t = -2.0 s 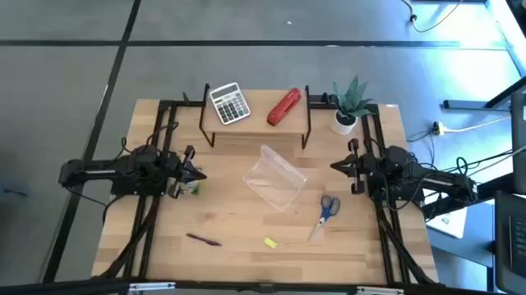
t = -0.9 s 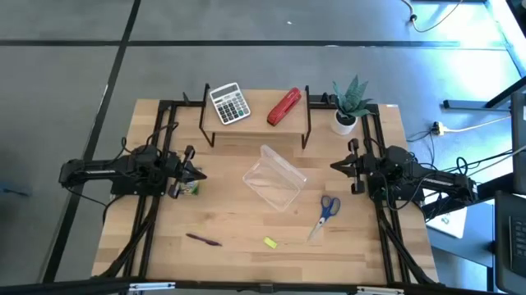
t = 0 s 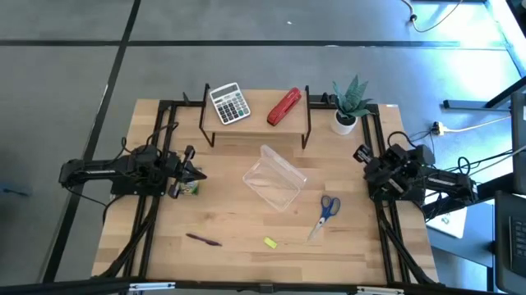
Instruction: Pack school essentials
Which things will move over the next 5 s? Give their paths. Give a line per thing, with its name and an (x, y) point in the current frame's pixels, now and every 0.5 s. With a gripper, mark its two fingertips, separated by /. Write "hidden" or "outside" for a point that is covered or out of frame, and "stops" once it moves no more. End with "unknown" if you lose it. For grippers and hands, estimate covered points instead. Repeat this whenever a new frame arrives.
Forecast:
robot's left gripper: (206, 178)/(206, 178) (206, 178)/(206, 178) (206, 178)/(206, 178) (204, 172)/(204, 172) (198, 167)/(198, 167) (198, 162)/(198, 162) (198, 162)/(198, 162) (198, 162)/(198, 162) (198, 162)/(198, 162) (207, 166)/(207, 166) (217, 169)/(217, 169)
robot's right gripper: (364, 178)/(364, 178) (354, 155)/(354, 155) (341, 159)/(341, 159) (337, 152)/(337, 152) (337, 155)/(337, 155) (341, 179)/(341, 179) (336, 195)/(336, 193) (334, 198)/(333, 192) (335, 199)/(334, 191) stops

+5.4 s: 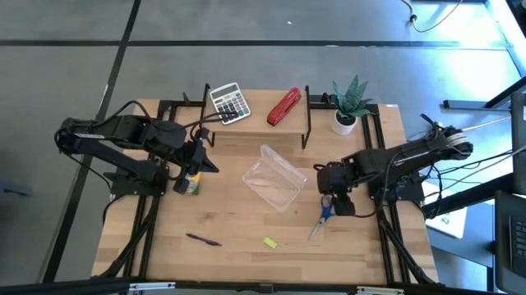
robot's right gripper: (331, 203)/(329, 192) (330, 203)/(328, 192) (327, 200)/(326, 189) (325, 200)/(324, 189) (326, 199)/(324, 189) (326, 199)/(326, 189) (326, 197)/(326, 191) (327, 197)/(327, 195) (325, 198)/(325, 196) (327, 201)/(327, 200) (325, 203)/(325, 202)

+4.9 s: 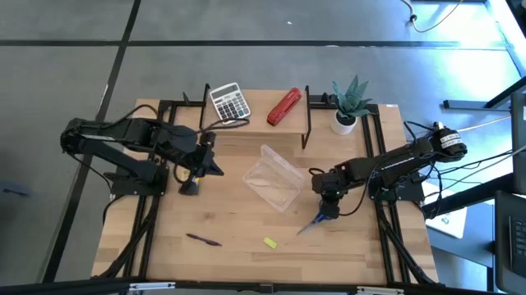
blue-handled scissors: (317, 219) (309, 216) (296, 208) (284, 200) (282, 193) (285, 189) (285, 185) (275, 181) (270, 181) (272, 184) (275, 188)
robot's right gripper: (325, 202)/(325, 201) (322, 202)/(322, 201) (309, 203)/(310, 203) (297, 194)/(297, 194) (301, 188)/(302, 188) (303, 184)/(303, 183) (304, 177)/(305, 177) (291, 175)/(292, 175) (287, 178)/(288, 178) (293, 180)/(294, 180) (297, 187)/(298, 186)

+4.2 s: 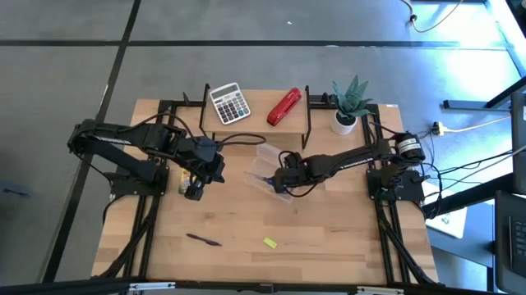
blue-handled scissors: (270, 181) (273, 186) (277, 190) (279, 191) (280, 193) (279, 193) (279, 194) (278, 192) stops
clear plastic pencil case: (276, 174) (277, 175) (277, 177) (276, 184) (276, 185) (276, 185) (276, 184) (274, 185) stops
robot's left gripper: (224, 182)/(224, 182) (224, 182)/(224, 182) (224, 182)/(224, 182) (225, 182)/(225, 182) (225, 182)/(225, 182) (225, 182)/(225, 182) (225, 182)/(225, 182) (225, 182)/(225, 182) (225, 182)/(225, 182) (225, 182)/(225, 182) (217, 193)/(217, 193)
robot's right gripper: (290, 178)/(291, 178) (294, 183)/(295, 183) (297, 187)/(299, 187) (295, 185)/(296, 185) (302, 189)/(303, 189) (299, 189)/(300, 188) (298, 190)/(300, 189) (296, 191)/(300, 190) (294, 191)/(297, 189) (287, 194)/(290, 191) (288, 191)/(289, 187)

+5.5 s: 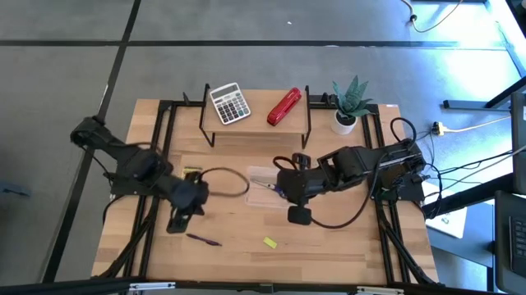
robot's left gripper: (203, 216)/(203, 216) (195, 234)/(195, 235) (197, 241)/(197, 241) (200, 229)/(200, 231) (190, 202)/(194, 205) (189, 185)/(194, 187) stops
robot's right gripper: (282, 196)/(282, 192) (274, 204)/(274, 200) (274, 204)/(274, 199) (274, 204)/(274, 199) (272, 195)/(272, 190) (267, 185)/(267, 180) stops

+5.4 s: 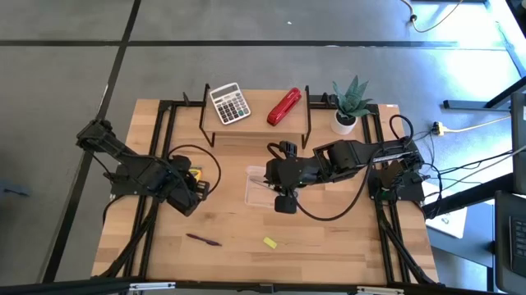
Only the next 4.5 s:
robot's left gripper: (188, 185)/(193, 186) (186, 187)/(191, 188) (186, 188)/(191, 189) (186, 188)/(191, 189) (183, 188)/(193, 190) (178, 187)/(199, 190) stops

